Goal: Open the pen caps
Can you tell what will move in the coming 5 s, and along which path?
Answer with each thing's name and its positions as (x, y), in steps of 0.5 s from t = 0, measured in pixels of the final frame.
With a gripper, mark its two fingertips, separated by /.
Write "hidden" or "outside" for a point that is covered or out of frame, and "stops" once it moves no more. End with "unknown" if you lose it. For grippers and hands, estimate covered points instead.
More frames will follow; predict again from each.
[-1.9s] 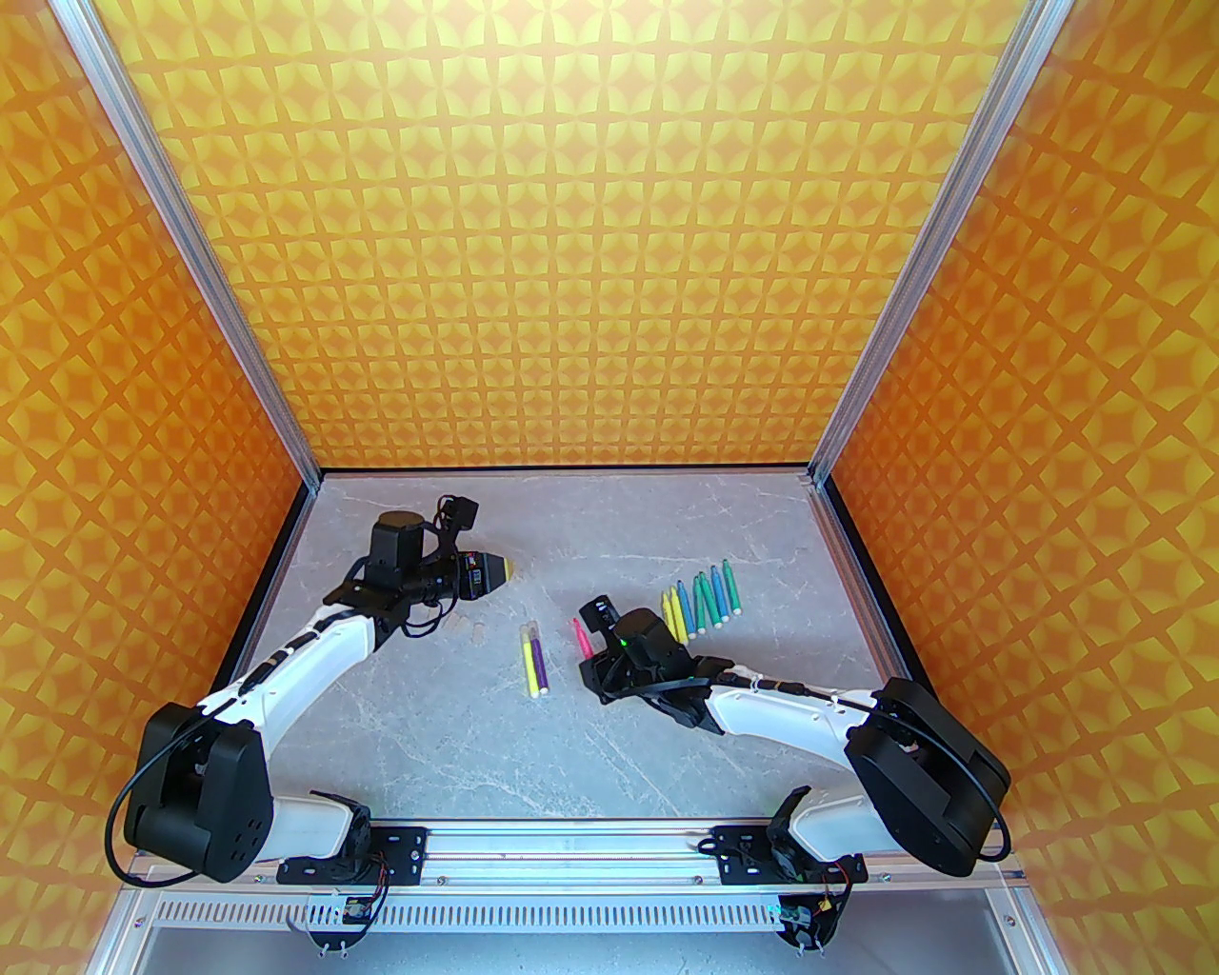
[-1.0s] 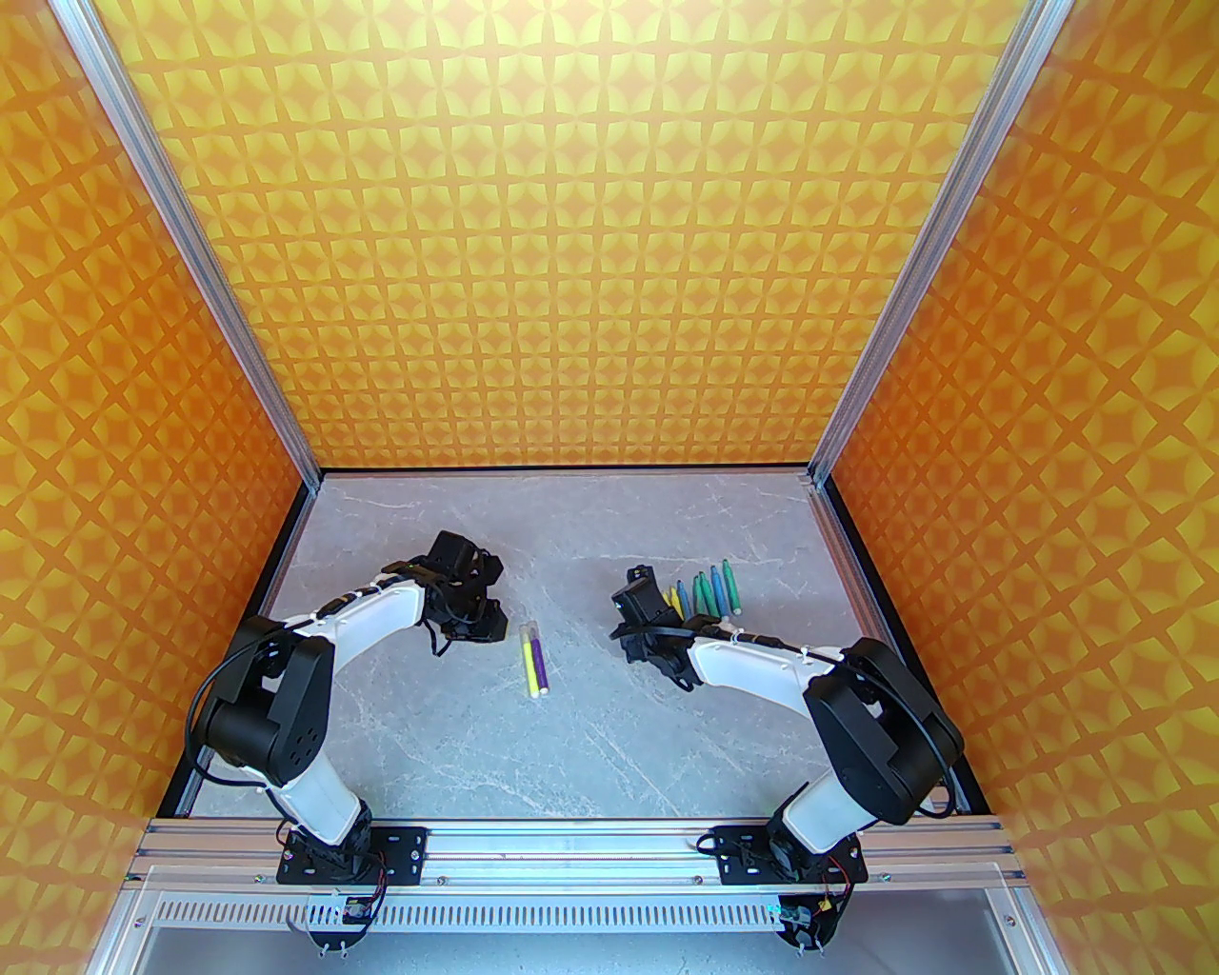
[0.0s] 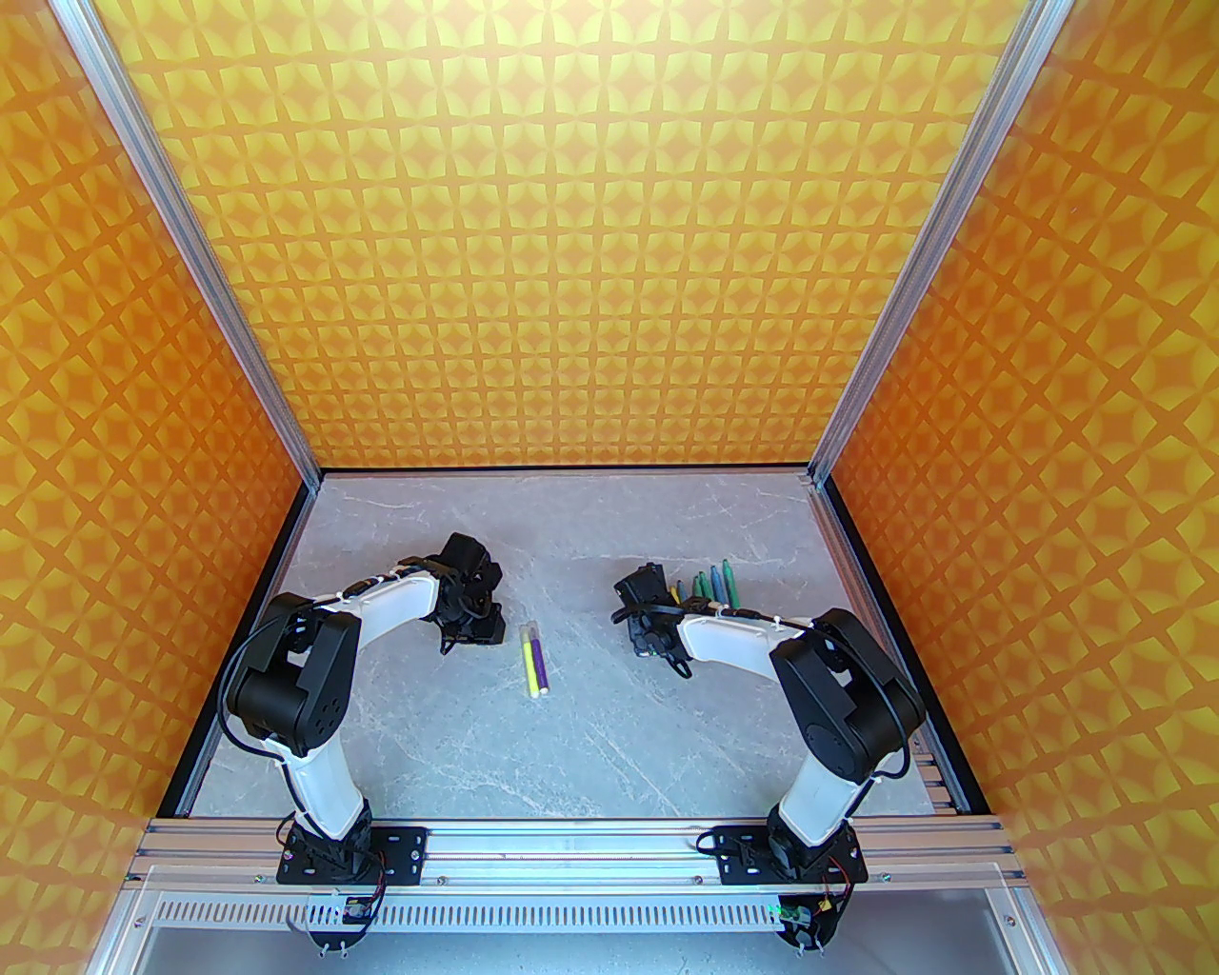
left gripper: (490, 638)/(482, 634) (490, 638)/(482, 634) (495, 632)/(482, 625) (497, 620)/(479, 609) (480, 618)/(445, 599) (462, 622)/(421, 604) (461, 627)/(419, 607) (461, 627)/(419, 607) (461, 627)/(420, 607) (464, 627)/(423, 607) (482, 622)/(450, 605)
right gripper: (651, 634)/(661, 630) (653, 634)/(663, 630) (642, 629)/(662, 623) (615, 619)/(633, 610) (557, 638)/(573, 625) (538, 654)/(554, 644) (532, 659)/(551, 652) (537, 660)/(552, 655) (544, 659)/(554, 655) (551, 659)/(561, 655) (554, 656)/(563, 652)

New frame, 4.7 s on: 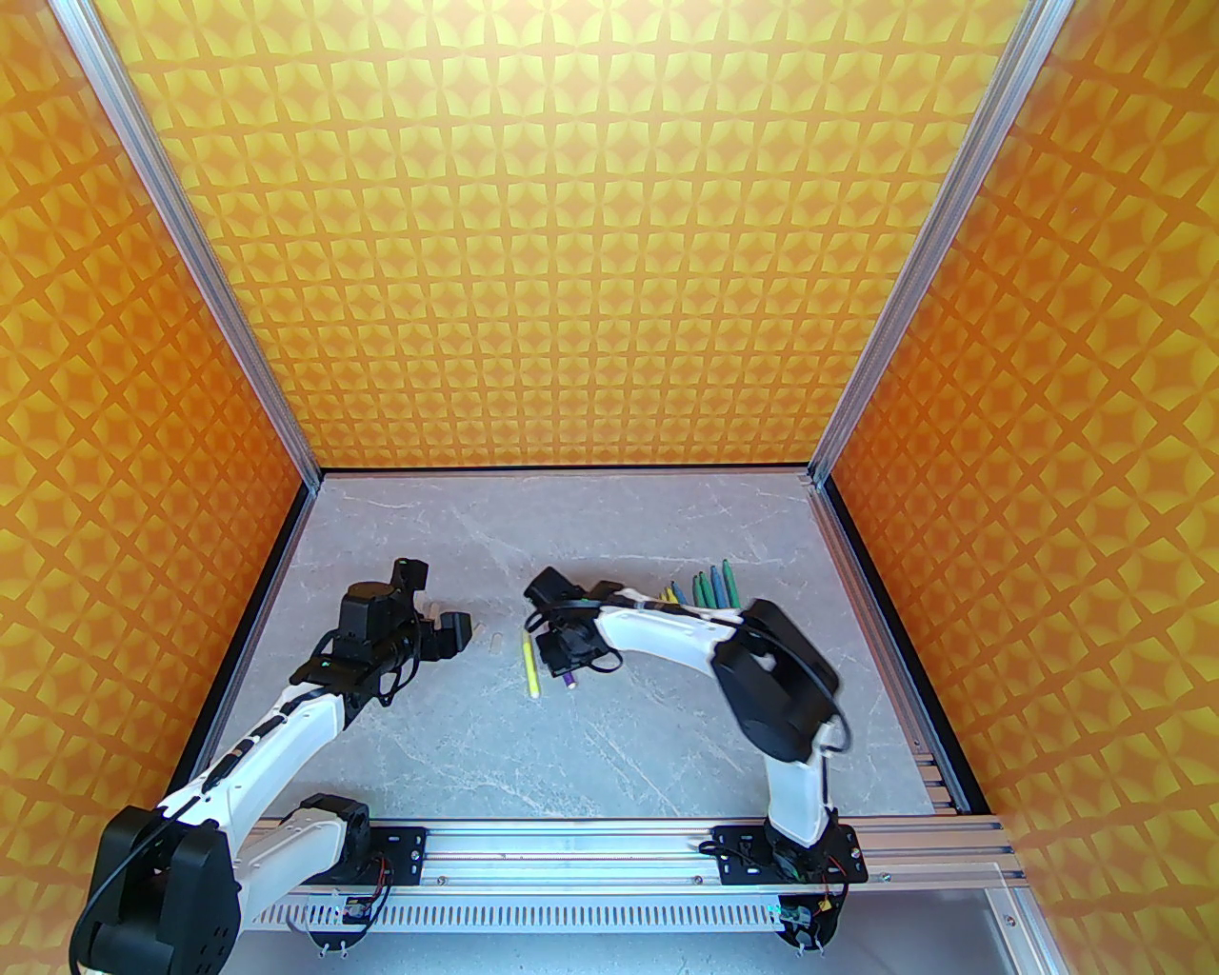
purple pen: (560, 655) (557, 647) (554, 639) (551, 634) (549, 633) (549, 631) (552, 629) (556, 632) (581, 661) hidden hidden
clear pen cap: hidden hidden hidden (540, 602) (539, 601) (540, 598) (542, 597) (545, 598) (531, 571) hidden hidden
left gripper: (465, 627)/(425, 607) (493, 619)/(467, 603) (522, 612)/(510, 599) (541, 606)/(537, 594) (544, 603)/(541, 592) (546, 600)/(545, 592) (550, 598)/(550, 593) (552, 600)/(552, 594) (537, 573)/(537, 567) (520, 595)/(518, 590) (503, 617)/(499, 613)
right gripper: (554, 659)/(564, 655) (554, 655)/(562, 650) (553, 650)/(561, 645) (551, 647)/(558, 642) (549, 647)/(556, 641) (549, 644)/(557, 638) (550, 643)/(560, 637) (554, 646)/(564, 640) (581, 676)/(590, 670) (603, 657)/(612, 652) (625, 638)/(634, 634)

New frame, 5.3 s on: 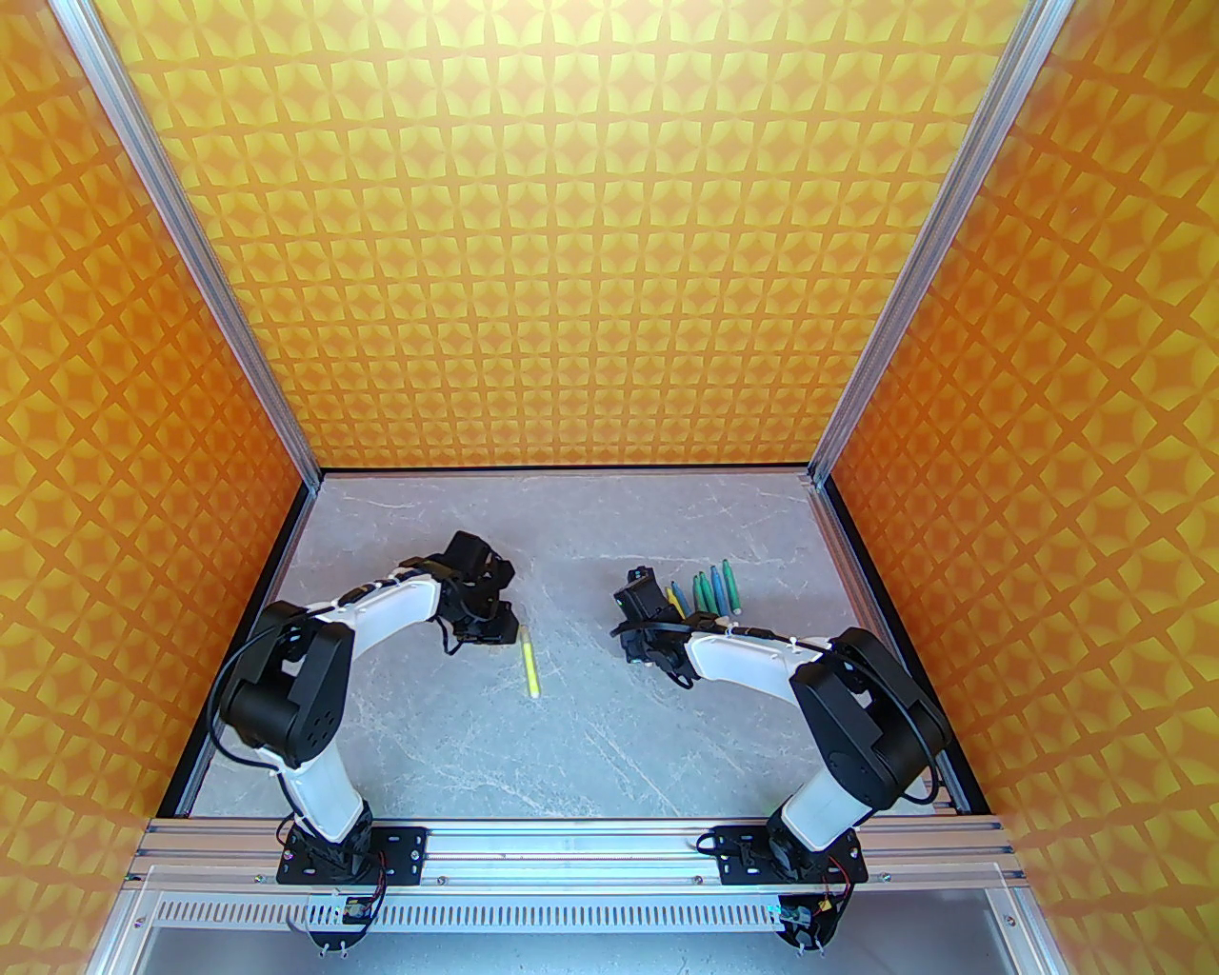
left gripper: (509, 632)/(503, 628) (506, 640)/(499, 637) (504, 644)/(494, 639) (501, 644)/(488, 638) (501, 636)/(488, 630) (503, 617)/(490, 609) (476, 619)/(456, 606) (460, 623)/(432, 606) (453, 619)/(423, 602) stops
right gripper: (634, 640)/(644, 636) (638, 636)/(648, 632) (641, 635)/(652, 631) (642, 638)/(659, 632) (640, 628)/(657, 623) (611, 632)/(629, 625) (564, 646)/(581, 637) (536, 657)/(554, 648) (520, 667)/(541, 659) (525, 667)/(538, 661) (531, 660)/(542, 655)

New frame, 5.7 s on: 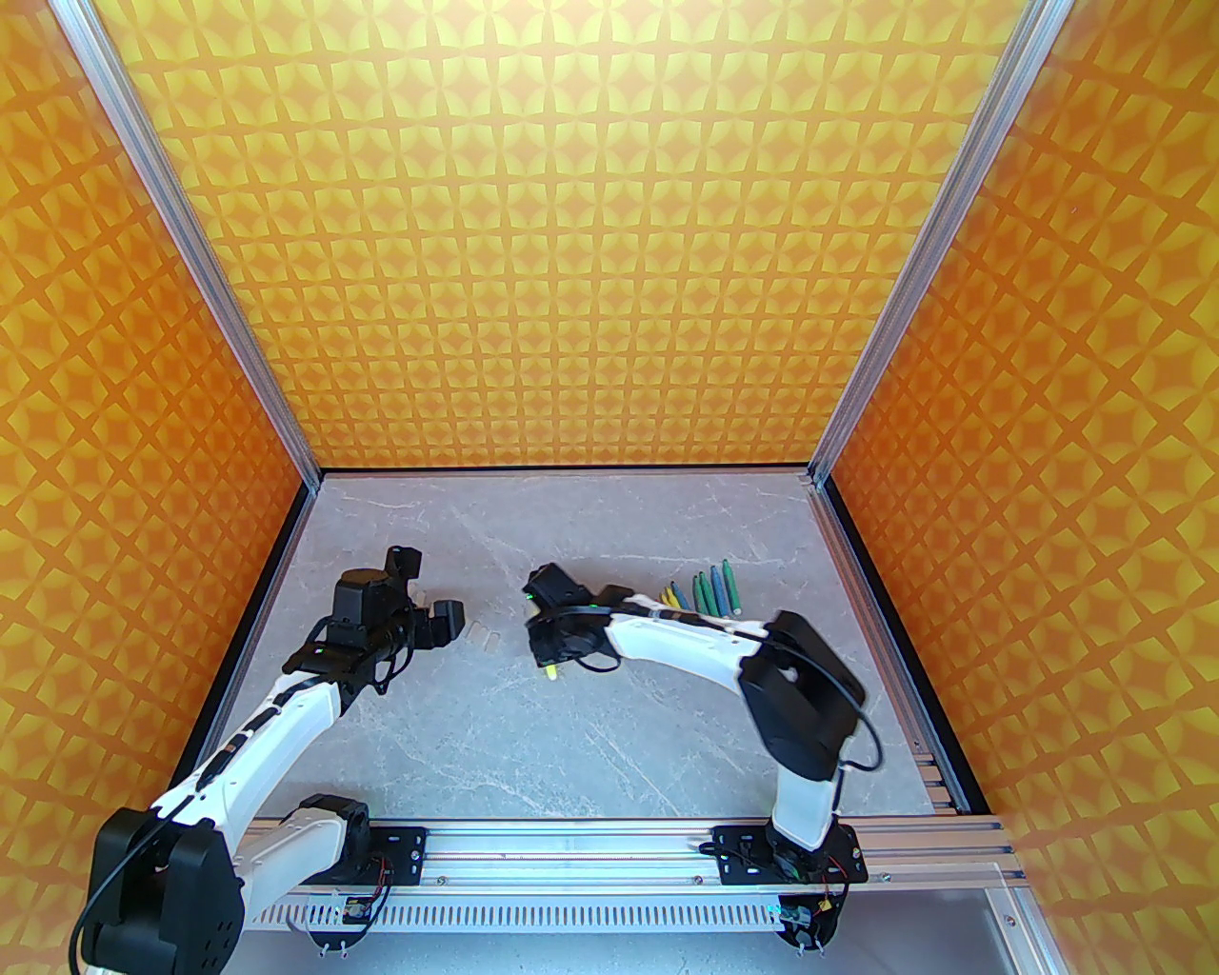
yellow pen: (543, 644) (544, 637) (546, 631) (547, 628) (546, 628) (545, 624) (549, 622) (561, 630) (585, 647) (604, 650) (617, 641)
clear pen cap: (531, 609) (534, 602) (536, 595) (537, 592) (537, 592) (540, 590) (542, 588) (549, 588) (544, 579) hidden hidden
left gripper: (457, 615)/(425, 600) (493, 606)/(472, 593) (529, 598)/(520, 586) (545, 594)/(542, 583) (547, 592)/(545, 585) (547, 590)/(547, 584) (550, 589)/(550, 583) (555, 588)/(555, 583) (550, 580)/(550, 575) (537, 592)/(536, 587) (525, 619)/(521, 615)
right gripper: (539, 649)/(549, 646) (542, 645)/(551, 641) (545, 641)/(553, 636) (546, 640)/(554, 634) (545, 639)/(554, 634) (545, 637)/(553, 632) (548, 635)/(557, 629) (560, 647)/(569, 641) (584, 664)/(593, 658) (601, 662)/(611, 657) (612, 648)/(622, 644)

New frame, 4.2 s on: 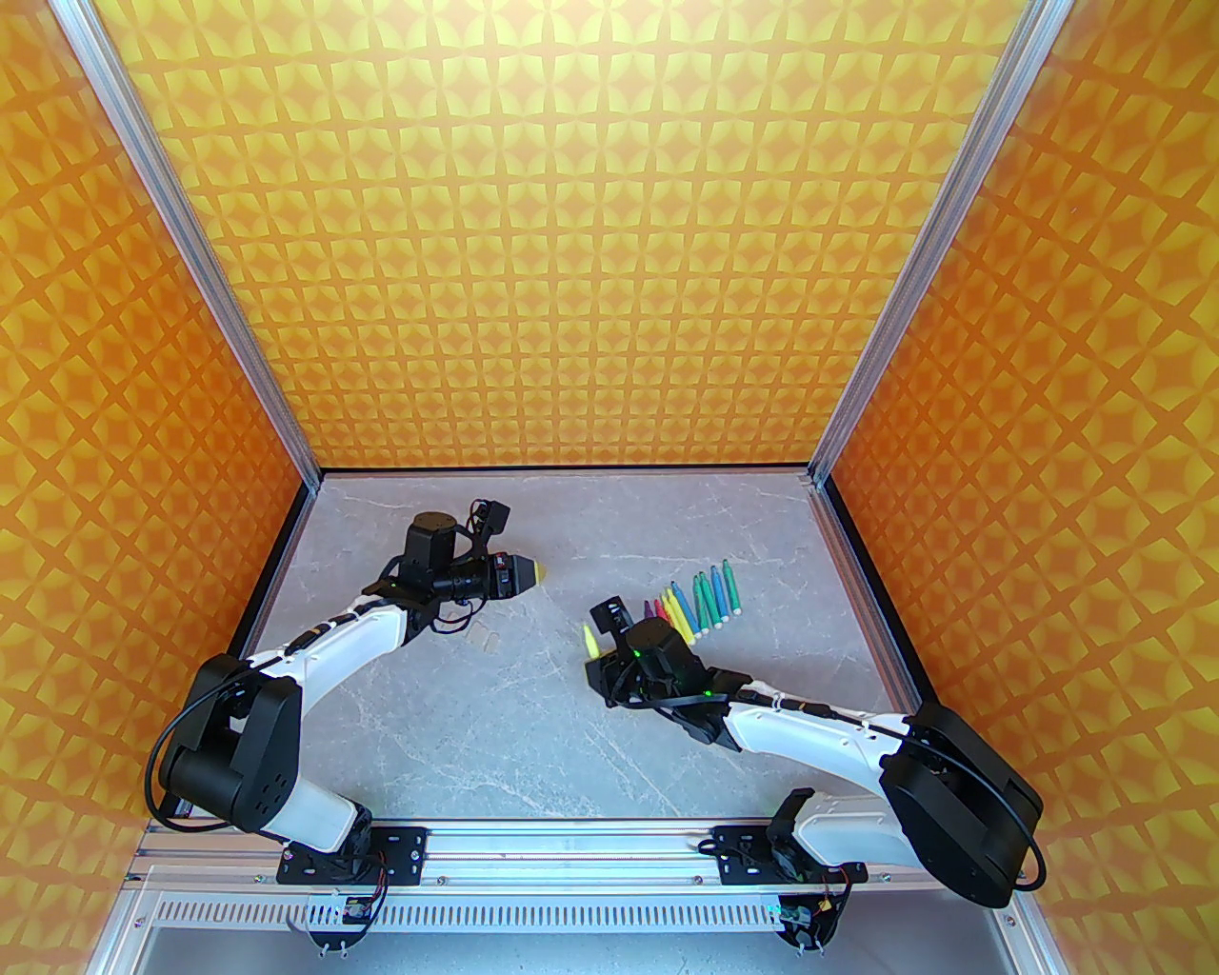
yellow pen: (596, 655) (609, 646) (622, 638) (630, 635) (636, 634) stops
clear pen cap: (539, 573) hidden hidden hidden hidden hidden hidden (505, 649) stops
left gripper: (545, 575)/(545, 569) (533, 603)/(530, 598) (521, 630)/(515, 626) (513, 644)/(506, 640) (511, 649)/(503, 646) (512, 649)/(499, 644) (512, 647)/(499, 642) (486, 616)/(461, 605) (438, 594)/(398, 585) (412, 584)/(359, 582) (408, 582)/(347, 586)
right gripper: (594, 670)/(604, 665) (606, 656)/(615, 652) (617, 643)/(626, 639) (625, 640)/(635, 636) (632, 640)/(642, 636) (632, 642)/(644, 638) (630, 642)/(648, 636) (625, 613)/(650, 605) (672, 580)/(717, 575) (721, 567)/(785, 576) (718, 575)/(789, 586)

